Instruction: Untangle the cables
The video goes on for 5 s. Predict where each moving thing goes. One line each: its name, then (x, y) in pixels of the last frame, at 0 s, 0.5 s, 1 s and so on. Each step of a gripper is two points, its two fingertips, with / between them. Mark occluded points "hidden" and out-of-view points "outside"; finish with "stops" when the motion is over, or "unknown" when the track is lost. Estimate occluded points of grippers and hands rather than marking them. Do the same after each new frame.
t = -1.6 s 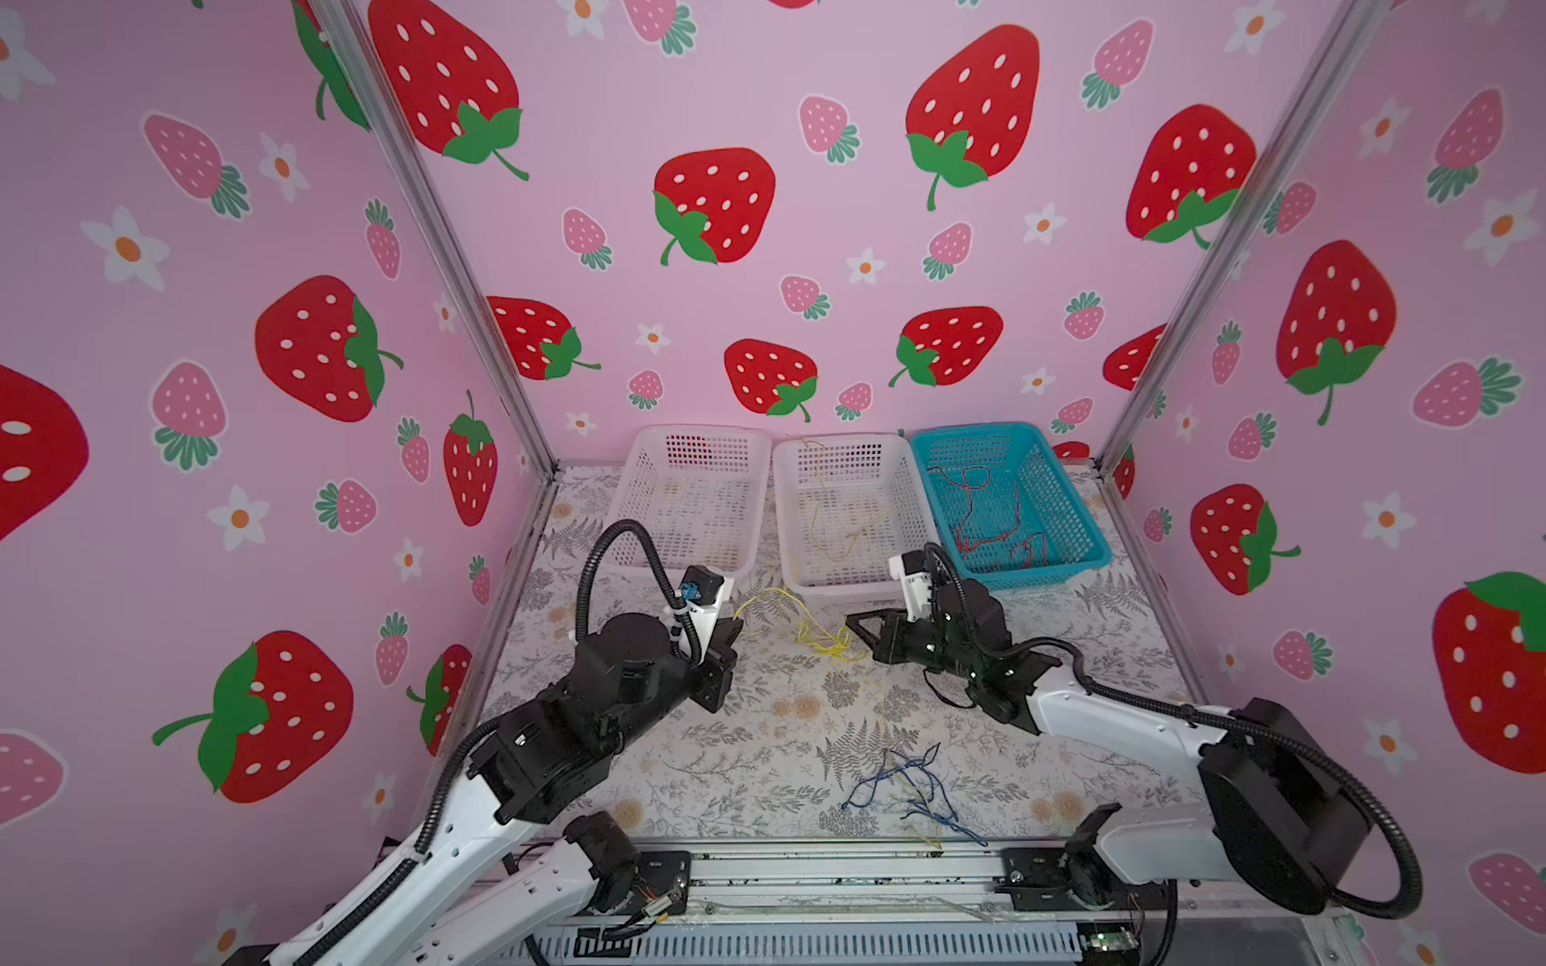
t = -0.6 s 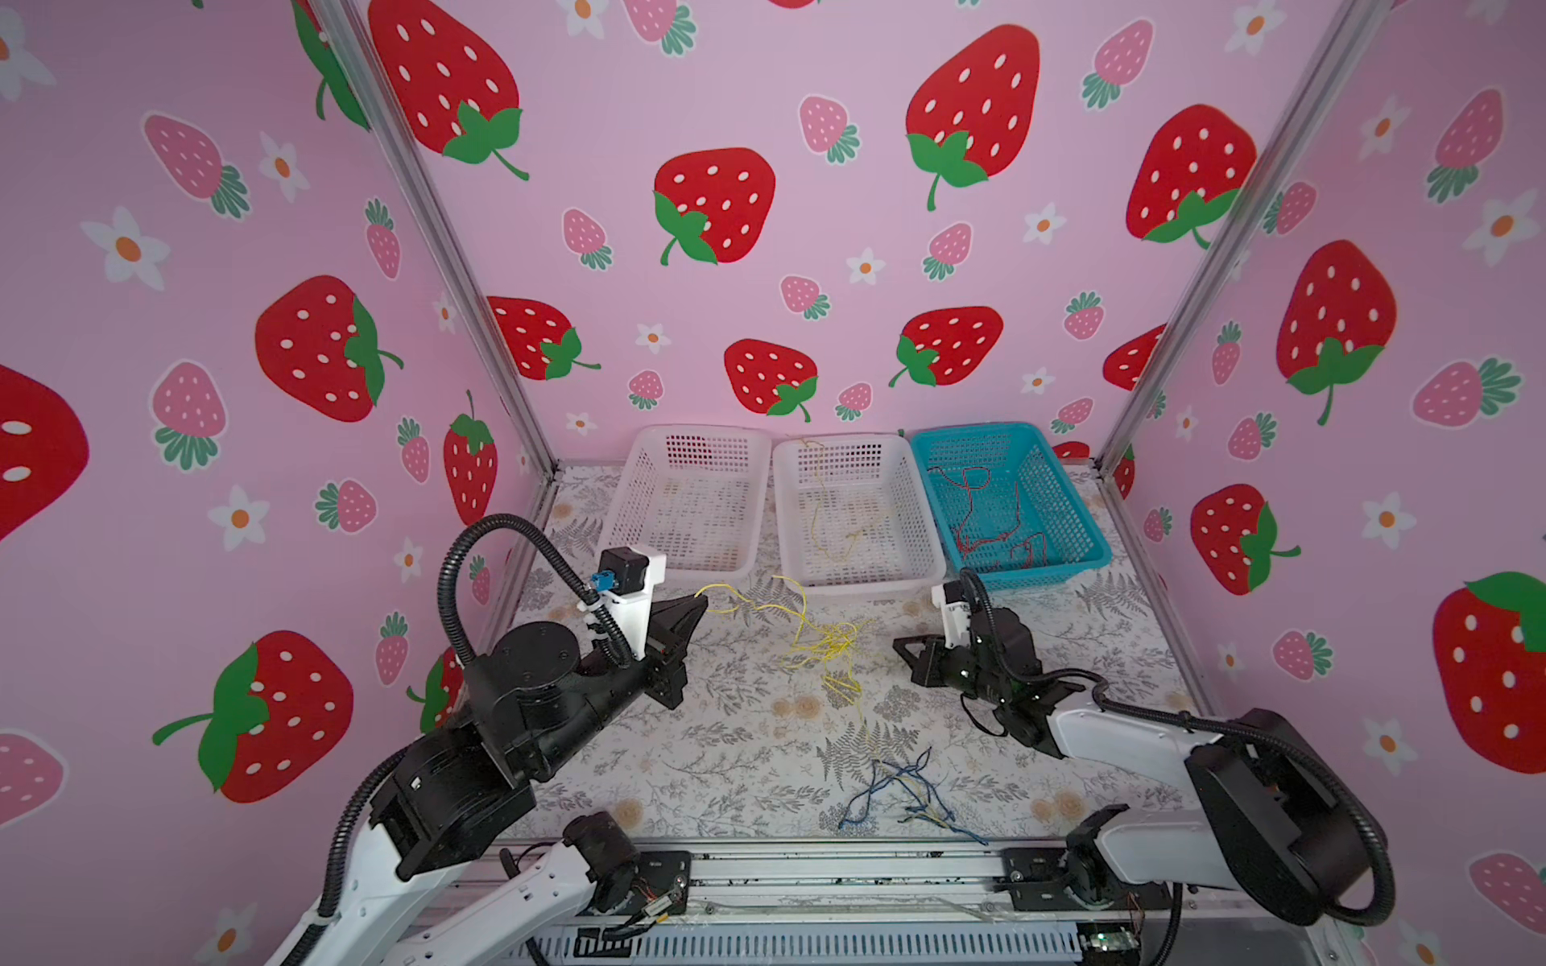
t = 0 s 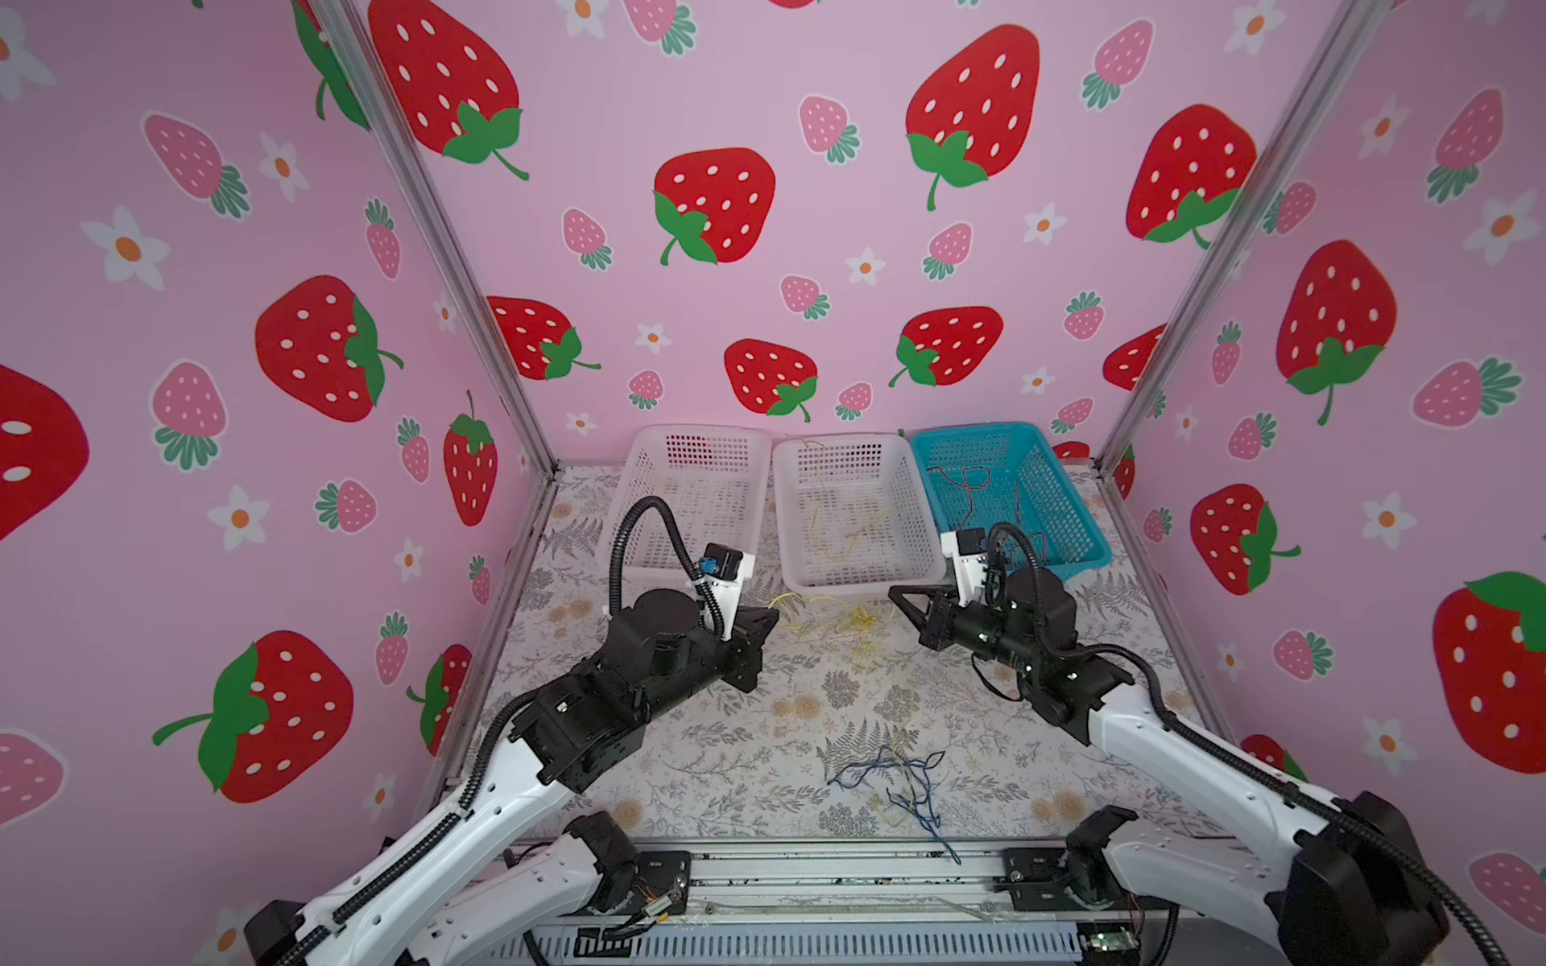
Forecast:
yellow cable: (855, 623) (848, 647) (840, 664) (823, 650) (815, 639) (811, 629) (814, 621) (825, 623) (840, 630) stops
yellow cable: (816, 613) (816, 630) (813, 640) (793, 626) (776, 612) (766, 608) (762, 606) (778, 612) (805, 627) (822, 639) (834, 653)
yellow cable: (862, 633) (854, 657) (845, 674) (828, 662) (821, 654) (820, 645) (836, 681) (849, 711) (852, 717) stops
blue cable: (899, 785) (923, 785) (940, 784) (929, 781) (925, 780) (925, 781) (908, 794) stops
robot's left gripper: (776, 613)/(776, 614) (775, 607)/(775, 607) (761, 600)/(762, 600) (735, 593)/(736, 593) (722, 604)/(723, 604) (711, 614)/(712, 614) (710, 624)/(711, 624) (668, 633)/(691, 624) (696, 610)/(736, 609) (682, 612)/(727, 627) (770, 658)/(799, 704)
robot's right gripper: (891, 593)/(891, 593) (836, 624)/(836, 624) (831, 713)/(842, 697) (858, 665)/(885, 646) (842, 667)/(866, 646) (825, 657)/(845, 638) (833, 638)/(835, 636) (843, 641)/(843, 640) (850, 635)/(851, 635) (852, 636)/(852, 635) (842, 655)/(842, 654)

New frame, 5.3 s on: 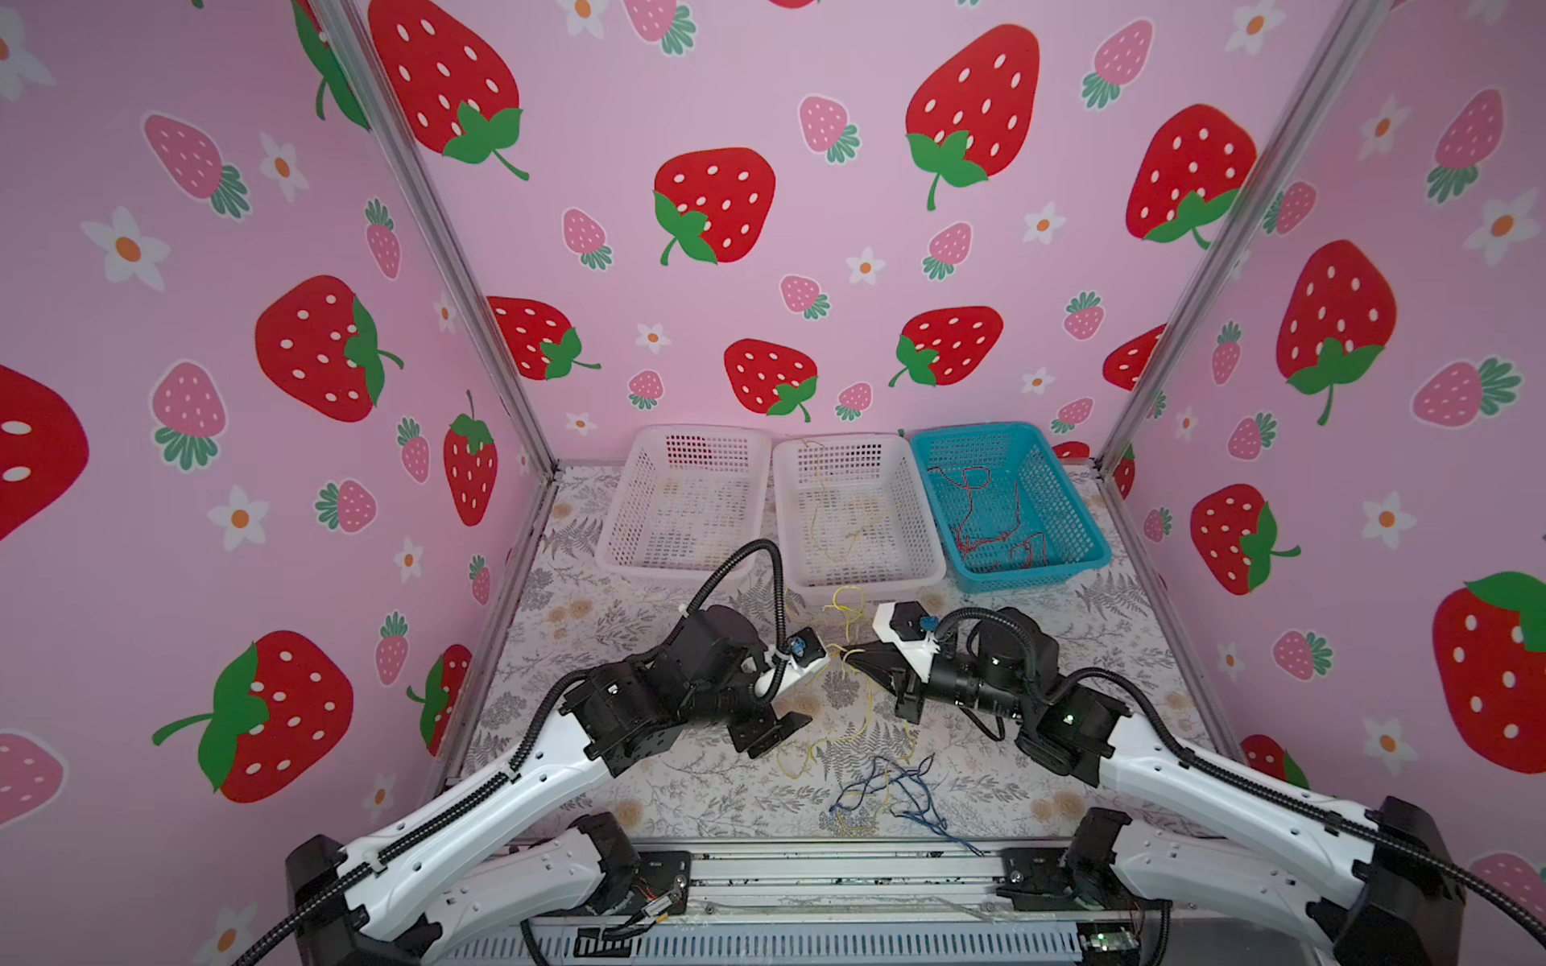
yellow cable: (843, 638) (846, 644) (850, 651) (854, 648) (855, 645) (857, 643) (854, 627) (855, 629) (855, 667) (829, 662) (837, 668)
yellow cable: (838, 657) (839, 663) (840, 670) (843, 675) (843, 676) (841, 674) (843, 674) (831, 687) (821, 708) (814, 717) (826, 725)
yellow cable: (850, 727) (854, 730) (857, 734) (860, 736) (856, 733) (853, 734) (851, 742) (837, 761) (836, 787) (795, 795) (800, 797)
robot's left gripper: (786, 670)/(808, 721) (804, 681)/(812, 700) (799, 682)/(799, 682) (799, 686)/(812, 724) (810, 689)/(825, 733) (818, 658)/(836, 700) (829, 691)/(829, 692) (812, 706)/(813, 707) (815, 704)/(815, 705) (803, 688)/(803, 689) (824, 673)/(825, 675)
robot's right gripper: (842, 656)/(842, 655) (839, 674)/(839, 673) (848, 667)/(849, 665) (854, 671)/(855, 670) (861, 677)/(861, 676) (871, 671)/(871, 670) (875, 658)/(875, 657) (887, 618)/(887, 617) (886, 632)/(900, 616) (874, 655)/(886, 631) (858, 681)/(863, 652)

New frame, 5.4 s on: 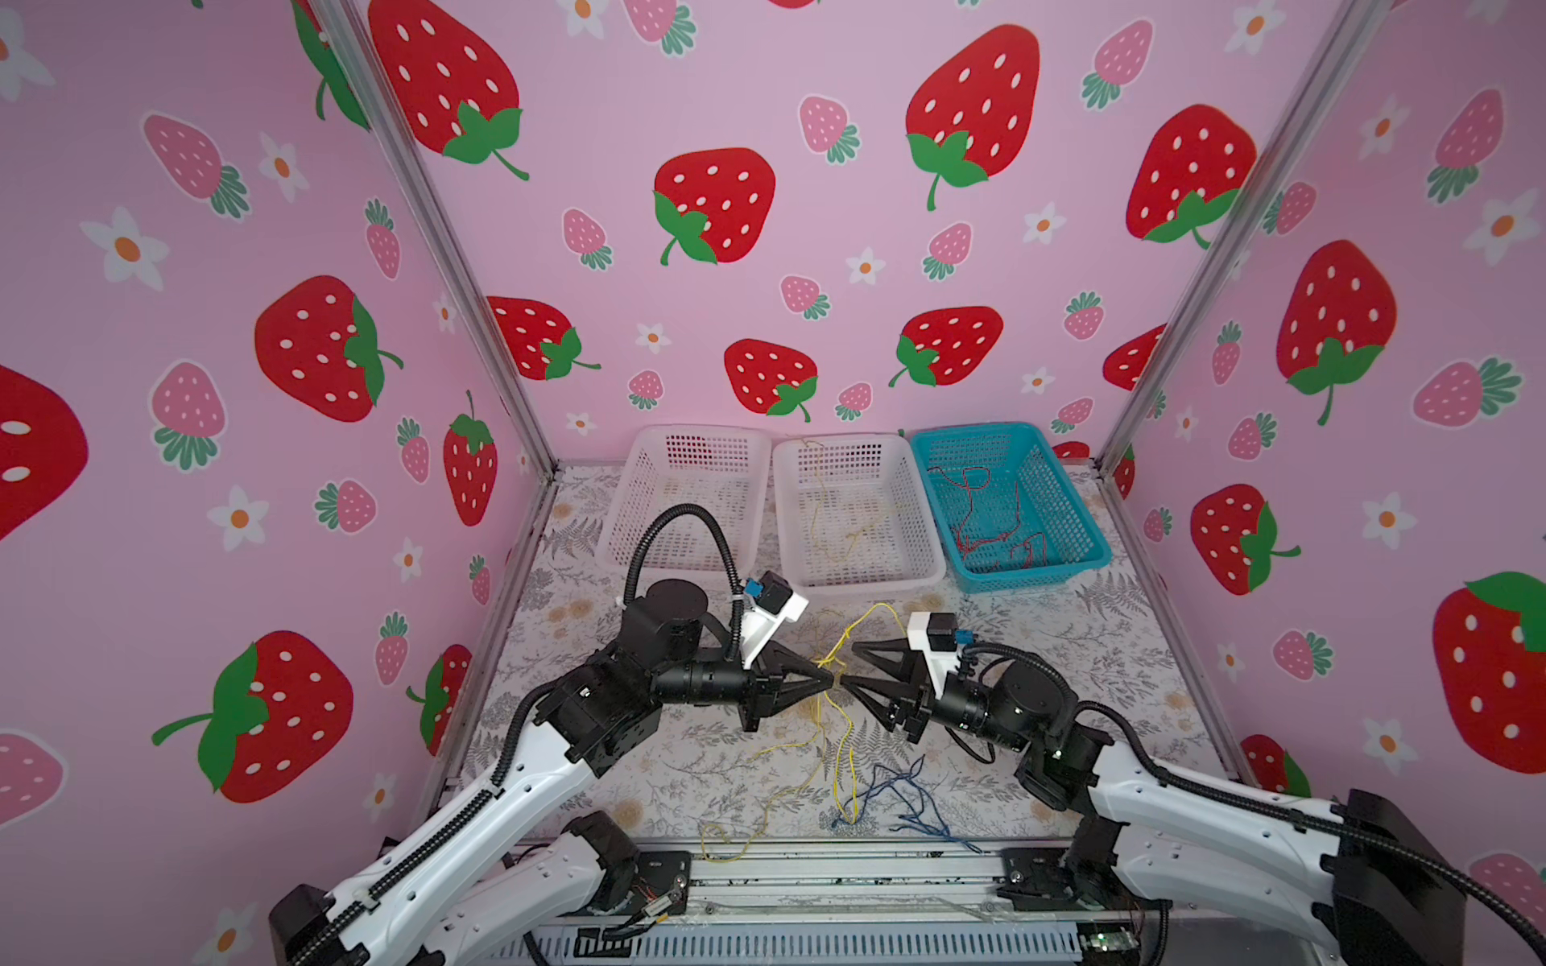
yellow cable: (843, 674) (845, 662) (845, 656) (858, 647) (883, 624) (908, 606) (920, 544) (881, 518) (849, 530) stops
yellow cable: (836, 732) (835, 732) (832, 732) (829, 729) (816, 717) (804, 705) (778, 670) stops
yellow cable: (804, 799) (804, 797) (804, 795) (804, 795) (787, 801) (770, 807) (760, 800) stops
robot's left gripper: (831, 679)/(831, 680) (833, 684)/(833, 685) (833, 685)/(833, 686) (826, 692)/(826, 693) (810, 684)/(811, 685) (792, 688)/(792, 689) (762, 668)/(763, 669) (716, 646)/(717, 647) stops
robot's right gripper: (843, 678)/(853, 650) (836, 658)/(842, 645) (843, 644)/(843, 644) (882, 615)/(882, 615) (913, 612)/(913, 612) (947, 602)/(947, 602) (968, 541)/(968, 541) (895, 480)/(895, 480) (866, 505)/(884, 504) (830, 469)/(855, 466) (810, 495)/(832, 492)

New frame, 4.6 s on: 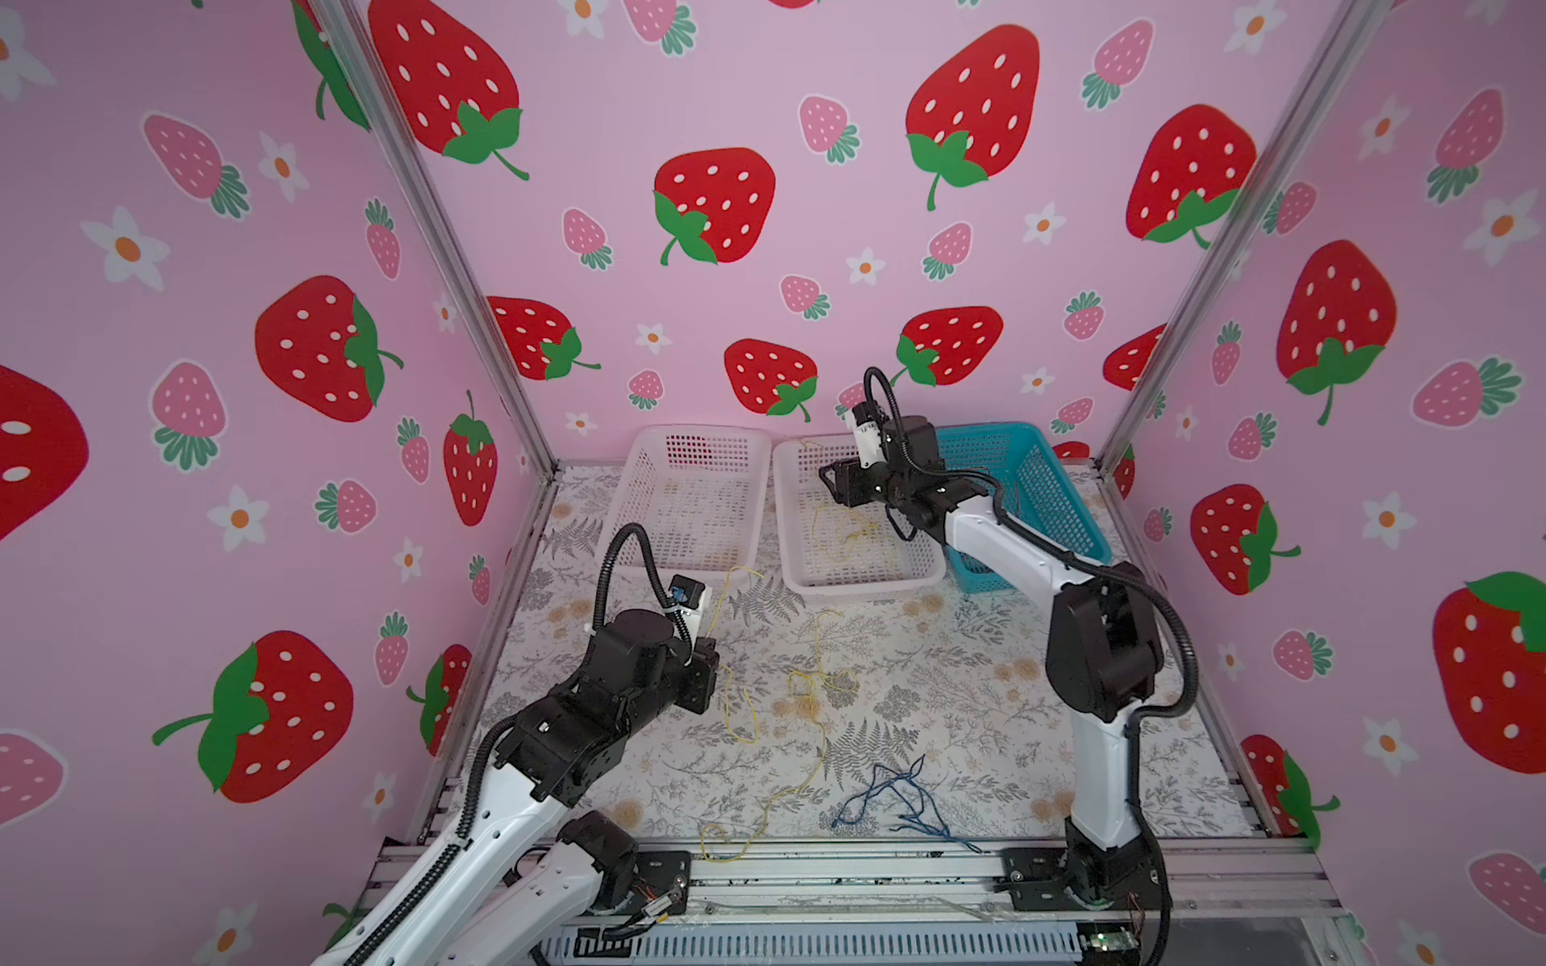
yellow cable: (778, 671) (778, 671) (778, 671) (778, 671) (778, 668) (778, 658) (797, 618) (829, 568) stops
robot's left gripper: (712, 643)/(713, 644) (710, 642)/(712, 643) (710, 642)/(711, 642) (709, 642)/(710, 642) (709, 642)/(710, 642) (707, 636)/(708, 637) (774, 517)/(775, 517) (832, 478)/(832, 478) (813, 464)/(845, 475) (726, 492)/(790, 509) (662, 573)/(729, 585)
robot's right gripper: (822, 469)/(846, 466) (811, 493)/(827, 492) (829, 503)/(829, 503) (849, 520)/(849, 520) (845, 522)/(845, 522) (853, 463)/(875, 464) (912, 506)/(937, 507) (956, 563)/(980, 563) (946, 584)/(970, 581) (857, 669)/(879, 660) (821, 737)/(842, 726)

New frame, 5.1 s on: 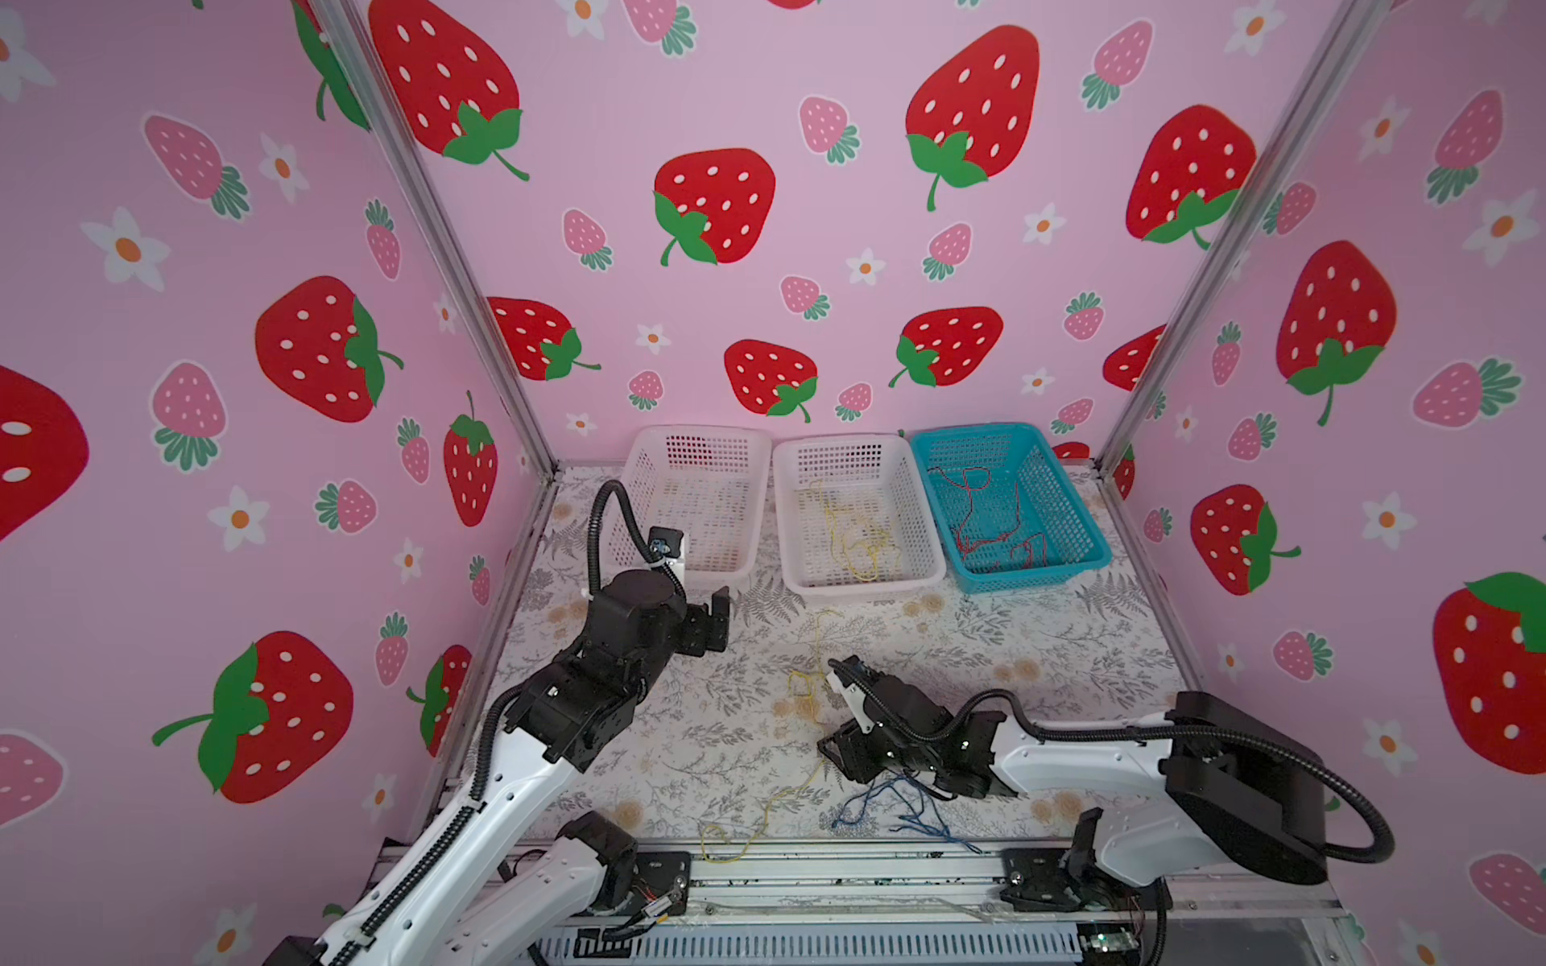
yellow cable: (826, 568) (826, 568) (806, 587) (820, 583) (824, 588) (821, 594) (821, 597) (818, 600) (787, 610) (780, 626) (772, 633)
yellow cable: (780, 773) (780, 773) (806, 737) (832, 721) (847, 723) (850, 728) (850, 732) (852, 737) (853, 757) (854, 773) (866, 781)
robot's left gripper: (658, 579)/(726, 591) (656, 582)/(723, 592) (658, 581)/(724, 592) (678, 586)/(742, 598) (732, 617)/(775, 617) (761, 617)/(781, 603) (775, 608)/(781, 602) (781, 609)/(781, 609) (731, 597)/(732, 597) (722, 603)/(723, 602) (715, 608)/(715, 608)
robot's right gripper: (820, 745)/(841, 733) (820, 752)/(826, 749) (830, 689)/(831, 689) (874, 639)/(875, 639) (879, 653)/(879, 653) (877, 661)/(877, 661) (877, 661)/(877, 660) (874, 661)/(875, 660) (873, 689)/(873, 688) (865, 709)/(865, 708) (882, 699)/(883, 699)

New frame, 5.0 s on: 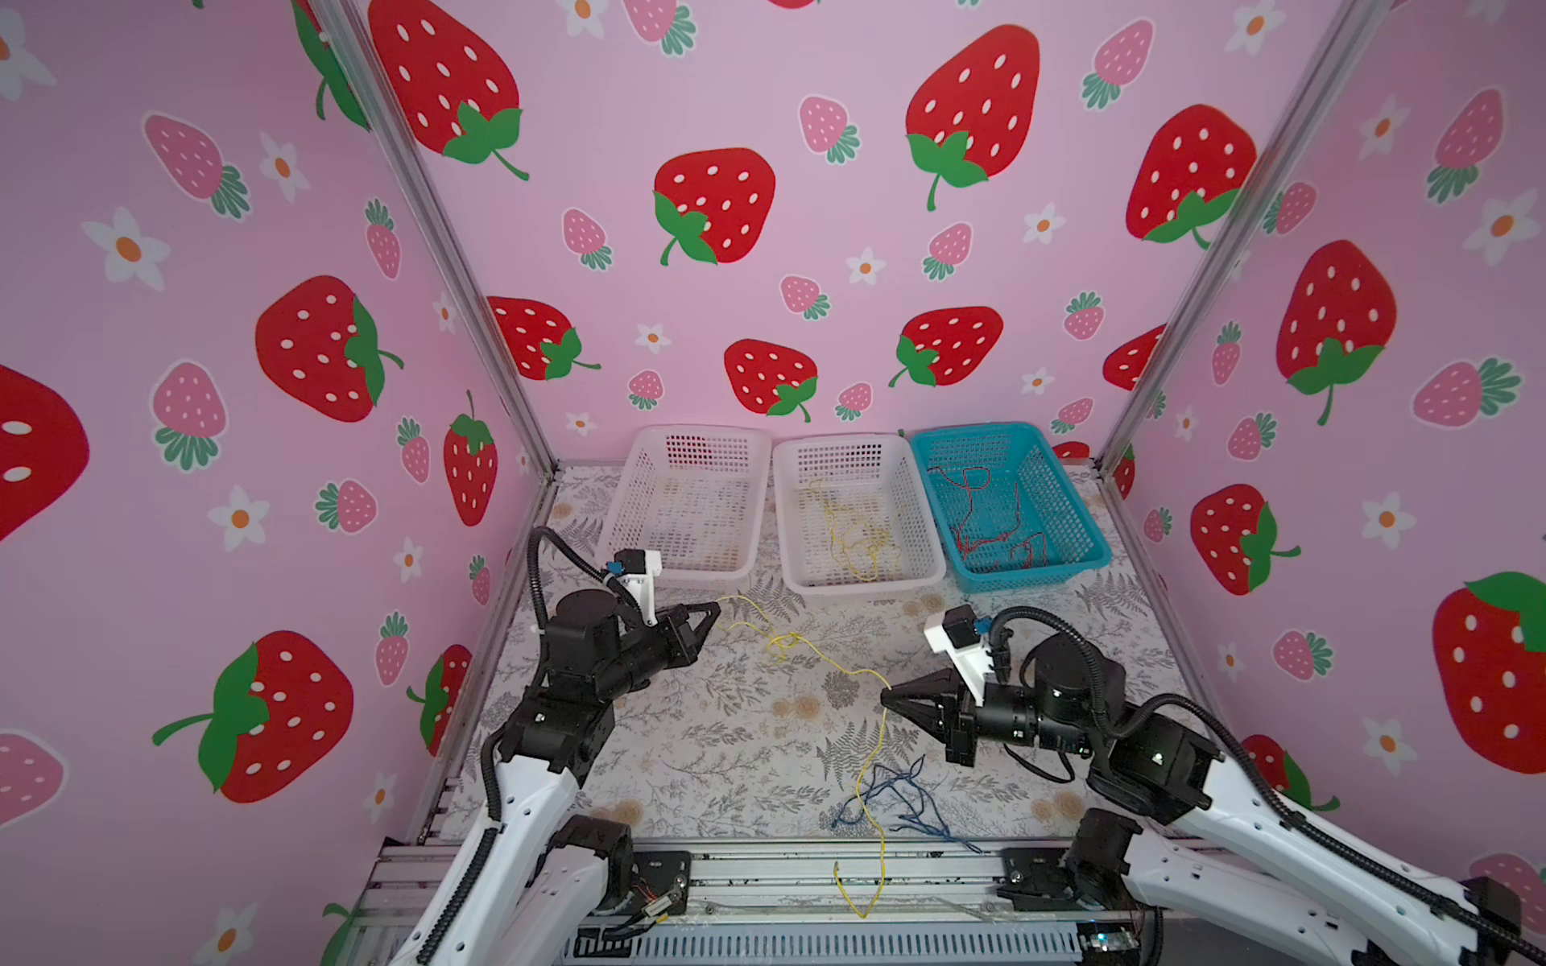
yellow cable: (773, 633) (763, 633) (755, 637) (750, 632) (738, 607) (732, 557) (741, 521) (792, 507) (833, 510) (842, 520) (848, 526)
yellow cable: (867, 780) (843, 792) (826, 816) (832, 821) (837, 803) (843, 794) (855, 755) (887, 710) (924, 693) (952, 683) (971, 676)
robot's left gripper: (715, 607)/(715, 607) (713, 611)/(713, 611) (707, 615)/(708, 614) (694, 596)/(694, 595) (684, 579)/(685, 579) (664, 556)/(665, 556) (666, 500)/(667, 500) (724, 464)/(725, 464) (824, 429)/(825, 429) (862, 469)/(863, 469) (850, 464)/(867, 470)
robot's right gripper: (882, 699)/(882, 699) (852, 707)/(852, 707) (830, 725)/(830, 725) (847, 739)/(848, 739) (856, 719)/(856, 719) (858, 714)/(858, 714) (869, 709)/(870, 708) (922, 665)/(923, 665) (983, 650)/(984, 649) (1015, 651)/(1016, 651) (1012, 650)/(1013, 650)

